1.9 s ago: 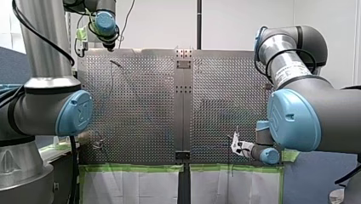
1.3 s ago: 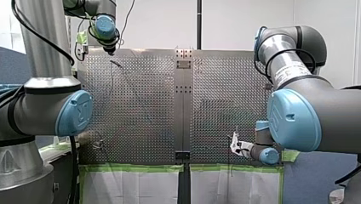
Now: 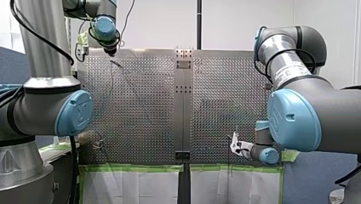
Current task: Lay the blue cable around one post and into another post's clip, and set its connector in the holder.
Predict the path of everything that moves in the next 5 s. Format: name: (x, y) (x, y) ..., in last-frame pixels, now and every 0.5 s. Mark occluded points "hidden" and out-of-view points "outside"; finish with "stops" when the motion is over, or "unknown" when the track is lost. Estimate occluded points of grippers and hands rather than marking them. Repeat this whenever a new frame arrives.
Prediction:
robot's left gripper: (112, 50) (126, 64) (132, 86) (135, 106) (145, 113) (159, 123) (172, 135) (191, 127) (193, 126) (199, 134) (206, 143)

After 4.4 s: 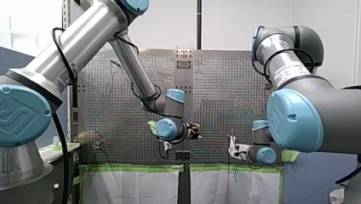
thin blue cable: (168, 135) (168, 135) (168, 135) (168, 135) (168, 135) (168, 135) (168, 135) (169, 134) (171, 133) (174, 131) (177, 129)
robot's left gripper: (198, 133) (204, 141) (210, 149) (204, 160) (209, 157) (207, 155) (206, 151) (208, 149) (210, 145) (215, 145) (220, 146)
robot's right gripper: (239, 150) (238, 150) (238, 150) (238, 150) (239, 150) (238, 151) (237, 151) (240, 151) (246, 148) (250, 146) (256, 144)

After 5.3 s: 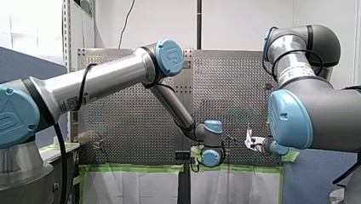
thin blue cable: (178, 128) (178, 128) (178, 128) (178, 128) (178, 128) (180, 127) (182, 126) (184, 125) stops
robot's left gripper: (221, 145) (223, 149) (217, 142) (210, 142) (209, 141) (217, 141) (222, 140) (221, 143) (218, 143) stops
robot's right gripper: (257, 143) (257, 144) (256, 147) (254, 148) (251, 148) (257, 149) (263, 146) (266, 145) (265, 143) stops

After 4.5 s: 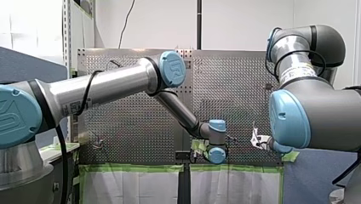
robot's left gripper: (219, 142) (217, 144) (217, 143) (217, 144) (219, 145) (223, 139) (224, 145) (224, 146) (220, 145) (220, 146) (210, 138)

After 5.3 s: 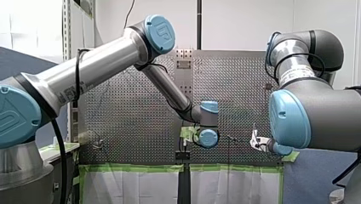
robot's left gripper: (209, 131) (216, 128) (206, 121) (192, 115) (177, 110) (157, 106) (146, 102) (136, 93) (130, 75) (116, 62) (106, 70)

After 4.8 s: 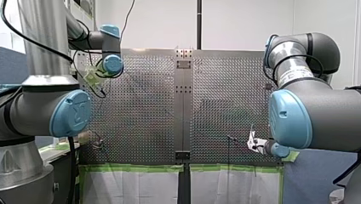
thin blue cable: (187, 123) (187, 123) (187, 123) (187, 123) (187, 123) (187, 123) (187, 123) (187, 122) (191, 119) (193, 117) (195, 118)
robot's left gripper: (108, 65) (107, 69) (109, 67) (110, 71) (110, 75) (108, 75) (108, 69) stops
robot's right gripper: (260, 146) (259, 146) (259, 146) (258, 147) (258, 146) (257, 146) (257, 146) (257, 146) (265, 144) (265, 133) (265, 121)

